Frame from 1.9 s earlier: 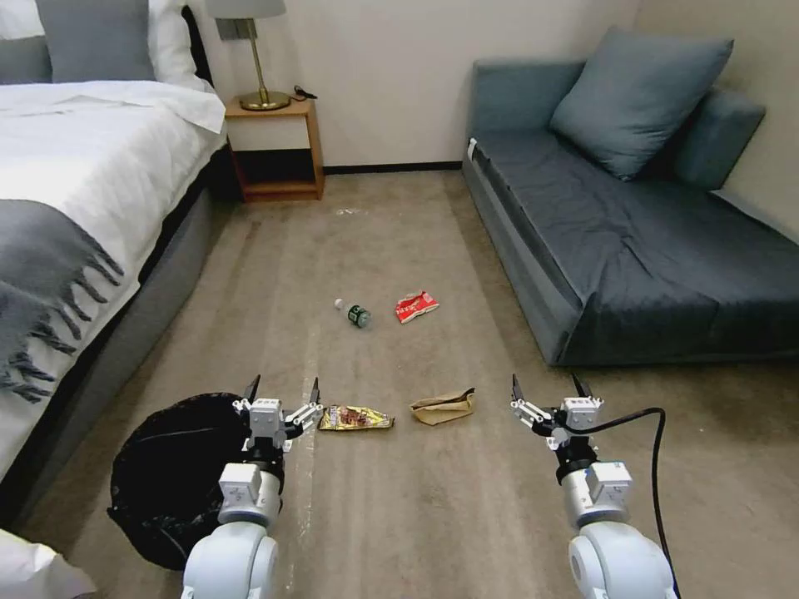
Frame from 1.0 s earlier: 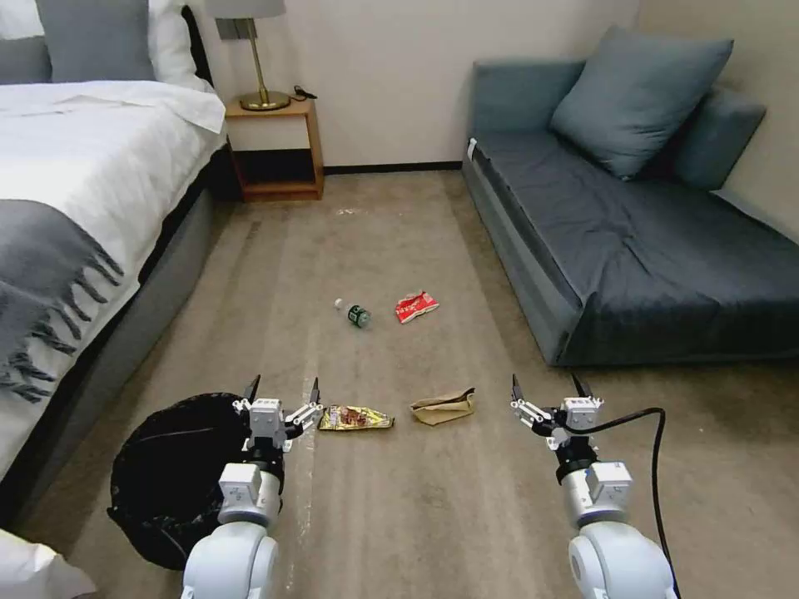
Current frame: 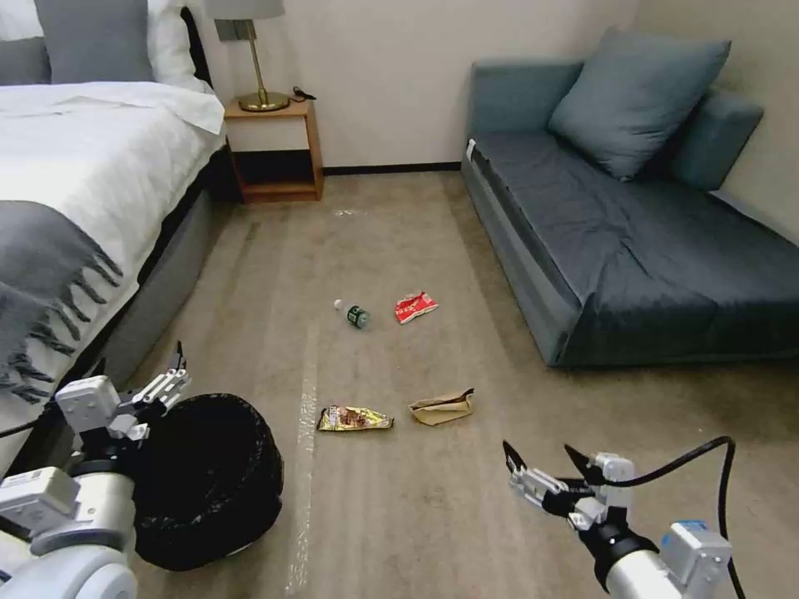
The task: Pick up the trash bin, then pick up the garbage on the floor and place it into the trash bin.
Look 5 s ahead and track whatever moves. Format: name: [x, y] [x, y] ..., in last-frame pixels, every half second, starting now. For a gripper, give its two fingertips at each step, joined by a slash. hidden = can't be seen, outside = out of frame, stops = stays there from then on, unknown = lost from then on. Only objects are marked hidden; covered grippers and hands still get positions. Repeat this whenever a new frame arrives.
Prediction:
black-lined trash bin: [196, 480] [196, 480] [196, 480] [196, 480] [197, 479] [201, 476] [193, 465] [160, 439] [156, 436] stops
yellow snack wrapper: [355, 419] [355, 419] [355, 419] [355, 419] [356, 419] [358, 419] [356, 418] [355, 419] [355, 420] [353, 424] [351, 436]
robot's left gripper: [105, 363]/[178, 346] [84, 417]/[155, 396] [73, 486]/[146, 457] [88, 514]/[157, 483] [120, 517]/[178, 480] [134, 502]/[169, 478] [138, 474]/[143, 471] [74, 436]/[77, 435] [71, 438]/[74, 437] stops
robot's right gripper: [566, 447]/[506, 442] [565, 429]/[505, 426] [555, 425]/[497, 422] [564, 426]/[506, 422] [569, 426]/[510, 421] [570, 429]/[512, 423] [570, 427]/[511, 419] [558, 429]/[501, 420] stops

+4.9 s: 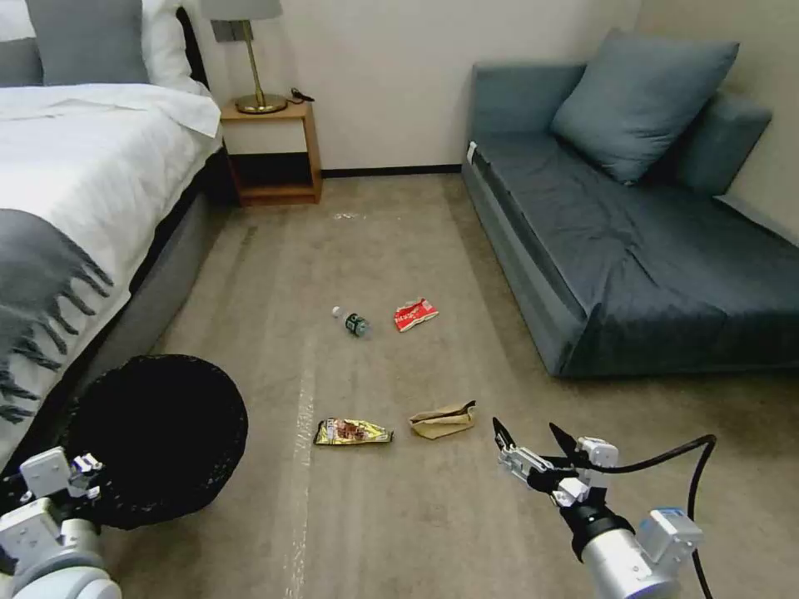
black-lined trash bin: [154, 441] [153, 445] [153, 447] [154, 448] [155, 448] [157, 449] [155, 451] [145, 447] [143, 449] stops
yellow snack wrapper: [351, 433] [350, 446] [349, 464] [347, 485] [344, 507] [343, 528] stops
brown paper bag: [443, 421] [445, 434] [446, 451] [447, 472] [449, 493] [452, 512] stops
plastic bottle with green label: [352, 322] [351, 329] [350, 339] [348, 352] [346, 364] [346, 376] stops
robot's left gripper: [74, 442]/[77, 441] [75, 448]/[77, 447] [77, 449]/[80, 447] [77, 450]/[80, 448] [78, 450]/[80, 449] [80, 451]/[83, 450] [76, 452]/[78, 450] [63, 445]/[67, 443] [43, 452]/[47, 451] [49, 456]/[52, 454] [48, 459]/[51, 458]
robot's right gripper: [553, 427]/[497, 421] [552, 429]/[496, 424] [550, 432]/[493, 428] [552, 434]/[496, 430] [552, 435]/[496, 432] [550, 440]/[496, 439] [525, 411]/[481, 426] [449, 398]/[416, 418] [370, 448]/[341, 481] [360, 496]/[336, 540] [365, 498]/[344, 538]

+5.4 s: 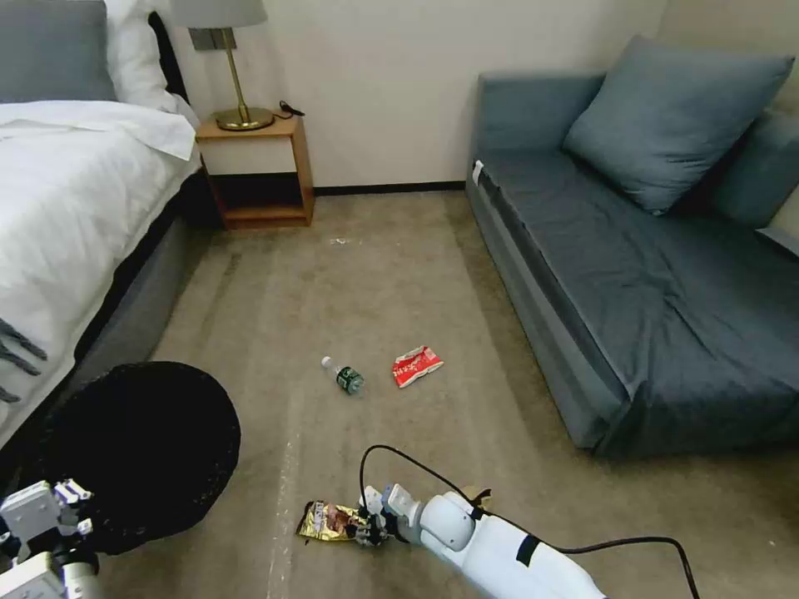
black-lined trash bin: [139, 457] [136, 457] [135, 459] [140, 459] [169, 458] [195, 448] [218, 436] [215, 436] [212, 436] [208, 436] [205, 444]
yellow snack wrapper: [342, 524] [341, 524] [341, 518] [347, 462] [307, 382] [258, 388] [210, 416] [221, 425] [233, 434] [245, 443] [241, 448]
robot's left gripper: [47, 463]/[51, 461] [45, 463]/[48, 461] [44, 465]/[47, 464] [55, 464]/[58, 463] [88, 467]/[91, 466] [140, 448]/[142, 447] [148, 440]/[150, 439] [137, 438]/[139, 437] [134, 437]/[136, 436] [136, 436]/[138, 435] [132, 447]/[134, 446]
robot's right gripper: [362, 509]/[350, 533] [353, 527]/[353, 527] [352, 516]/[352, 516] [361, 461]/[361, 461] [319, 374]/[319, 374] [233, 401]/[233, 401] [233, 410]/[229, 413] [271, 407]/[244, 428] [373, 438]/[344, 481] [433, 480]/[412, 525] [451, 493]/[438, 524]

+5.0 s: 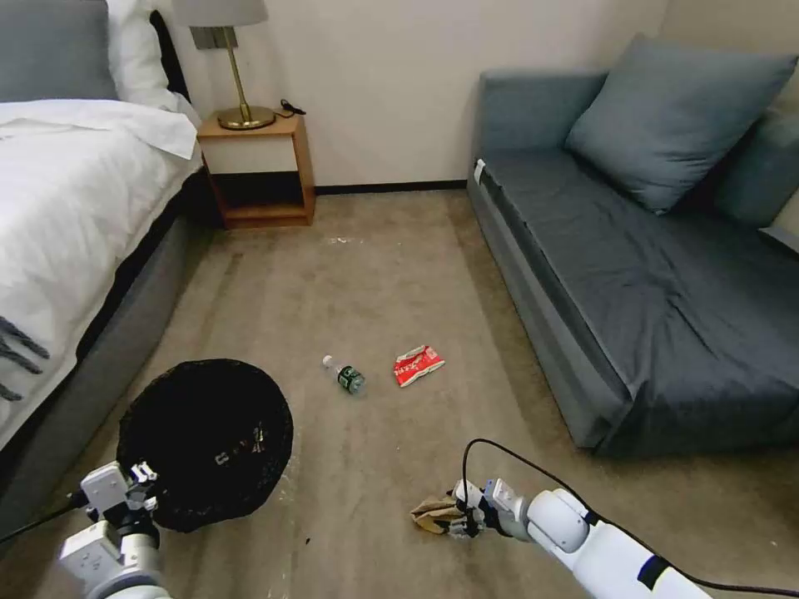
black-lined trash bin: [205, 444] [205, 448] [208, 448] [218, 450] [233, 453] [224, 455] [214, 457] [205, 460] [199, 460] stops
yellow snack wrapper: [241, 448] [240, 451] [243, 450] hidden hidden hidden hidden [233, 457] [228, 456] stops
brown paper bag: [452, 512] [447, 510] [381, 448] [307, 418] [226, 417] [225, 437] [224, 458] [222, 474] [216, 474] stops
robot's left gripper: [132, 447]/[134, 446] [131, 452]/[133, 451] [134, 451]/[136, 450] [145, 459]/[147, 458] [164, 456]/[166, 455] [151, 448]/[153, 447] [143, 454]/[145, 453] [133, 465]/[136, 464] [125, 464]/[128, 463] [122, 462]/[124, 461] [119, 466]/[121, 464]
robot's right gripper: [451, 493]/[438, 524] [442, 505]/[440, 510] [396, 446]/[396, 446] [281, 398]/[281, 398] [222, 400]/[222, 400] [246, 403]/[231, 413] [327, 384]/[283, 408] [422, 394]/[379, 407] [430, 395]/[388, 406] stops

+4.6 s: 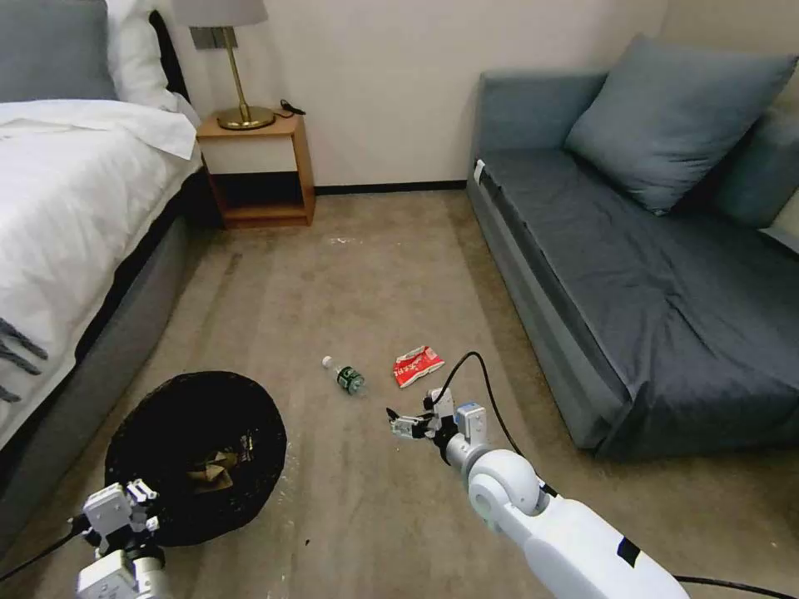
black-lined trash bin: [196, 458] [194, 461] [190, 460] [186, 459] [184, 458] [182, 458] [182, 458] [181, 457] [178, 453] stops
yellow snack wrapper: [225, 454] [223, 455] [220, 455] [217, 455] [215, 454] [213, 454] [213, 454] [212, 453] [209, 450] stops
brown paper bag: [213, 472] [210, 474] [207, 473] [205, 472] [202, 472] [200, 473] [200, 473] [198, 471] [197, 467] stops
plastic bottle with green label: [346, 377] [345, 386] [343, 398] [341, 413] [339, 430] [337, 448] [335, 467] [334, 482] stops
robot's left gripper: [121, 463]/[124, 462] [118, 466]/[120, 464] [113, 466]/[115, 465] [110, 465]/[112, 464] [108, 464]/[111, 463] [107, 463]/[109, 462] [108, 462]/[110, 461] [106, 461]/[109, 460] [101, 457]/[104, 456] stops
robot's right gripper: [430, 398]/[389, 409] [431, 401]/[389, 414] [431, 404]/[389, 417] [432, 405]/[391, 418] [433, 406]/[391, 421] [422, 409]/[381, 425] [418, 411]/[378, 430] [403, 414]/[365, 438] [374, 411]/[338, 436] [347, 450]/[313, 481] [353, 465]/[321, 498]

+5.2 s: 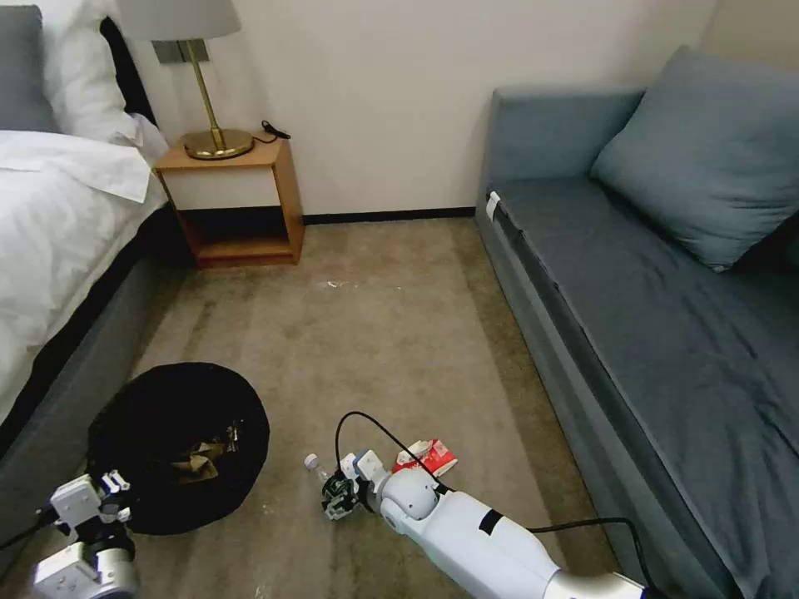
black-lined trash bin: [178, 448] [178, 449] [178, 449] [181, 449] [186, 448] [191, 446] [196, 446] [199, 457] [199, 462] stops
yellow snack wrapper: [211, 444] [211, 445] [211, 445] [214, 446] [218, 446] [222, 446] [227, 444] [230, 451] [229, 456] [227, 458] [225, 461]
brown paper bag: [198, 463] [198, 463] [197, 464] [200, 464] [204, 463] [209, 462] [213, 459] hidden hidden hidden [211, 477]
plastic bottle with green label: [333, 487] [333, 486] [332, 485] [315, 455] [287, 406] [251, 383] [201, 447] [213, 454] [212, 456] [203, 455] [196, 454]
robot's left gripper: [100, 453]/[103, 452] [98, 452]/[100, 451] [101, 452]/[103, 450] [100, 451]/[103, 450] [111, 450]/[113, 449] [114, 447]/[117, 446] [118, 448]/[120, 447] [122, 457]/[124, 456] [127, 469]/[130, 468] [117, 466]/[120, 465] [121, 468]/[123, 467]
robot's right gripper: [355, 471]/[323, 503] [354, 474]/[323, 506] [352, 484]/[334, 502] [352, 482]/[342, 492] [321, 423]/[310, 431] [246, 378]/[232, 387] [210, 464]/[195, 478] [216, 459]/[201, 473] [249, 447]/[211, 486] [302, 435]/[266, 481] [411, 429]/[394, 473]

